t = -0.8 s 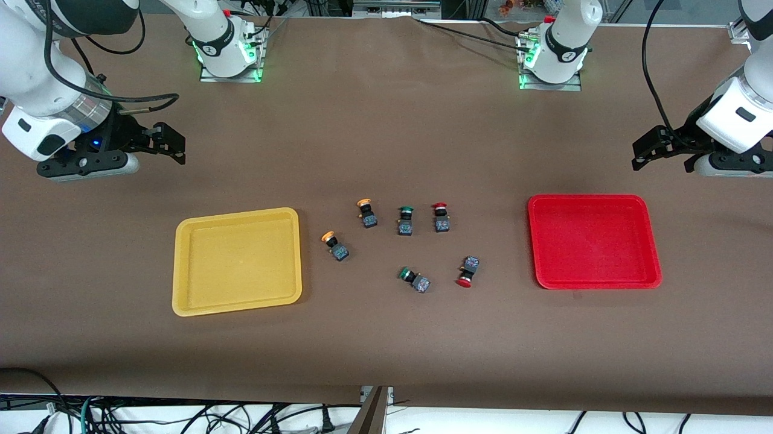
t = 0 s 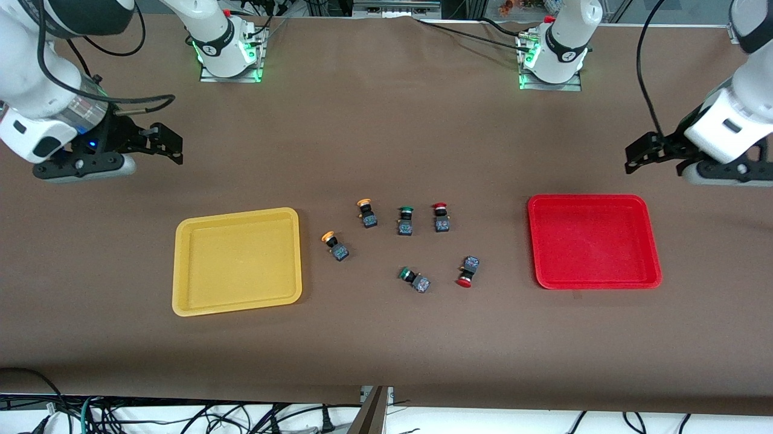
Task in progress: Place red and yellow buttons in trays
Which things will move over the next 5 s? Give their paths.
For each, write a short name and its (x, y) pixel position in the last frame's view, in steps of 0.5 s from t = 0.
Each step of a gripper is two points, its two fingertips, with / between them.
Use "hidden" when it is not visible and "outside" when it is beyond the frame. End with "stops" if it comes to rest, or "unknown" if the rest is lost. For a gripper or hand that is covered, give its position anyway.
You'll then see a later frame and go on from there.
yellow-capped button: (336, 246) (336, 246) (336, 246) (336, 246) (336, 246) (319, 250) (288, 257) (257, 265) (240, 269) stops
red-capped button: (467, 271) (467, 271) (467, 271) (466, 271) (465, 270) hidden hidden hidden hidden hidden (579, 248)
robot's left gripper: (628, 170)/(675, 171) (560, 204)/(599, 208) (476, 255)/(510, 263) (446, 259)/(476, 271) (451, 260)/(481, 273) (461, 268)/(474, 274) (529, 263)/(544, 269) (579, 239)/(593, 246) (541, 224)/(574, 240) (438, 219)/(470, 221) (429, 220)/(453, 219)
robot's right gripper: (133, 167)/(178, 162) (195, 201)/(236, 189) (291, 238)/(324, 225) (320, 245)/(350, 233) (325, 246)/(351, 235) (325, 247)/(336, 243) (268, 259)/(279, 253) (233, 266)/(244, 261) (233, 267)/(260, 253) (311, 235)/(340, 227) (351, 218)/(380, 213)

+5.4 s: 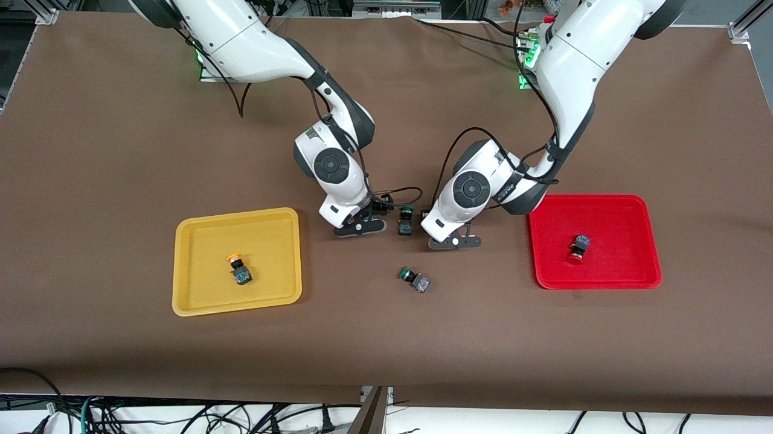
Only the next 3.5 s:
robot's left gripper: (434, 221)/(447, 221) (516, 225)/(531, 224) (612, 236)/(627, 241) (600, 240)/(622, 250) (625, 210)/(667, 227) (636, 186)/(686, 194) (636, 190)/(685, 191) (644, 179)/(694, 177)
robot's right gripper: (357, 216)/(384, 212) (359, 220)/(373, 218) (312, 237)/(326, 233) (256, 254)/(270, 249) (252, 255)/(276, 246) (207, 224)/(246, 213) (140, 182)/(182, 176) (144, 183)/(187, 175)

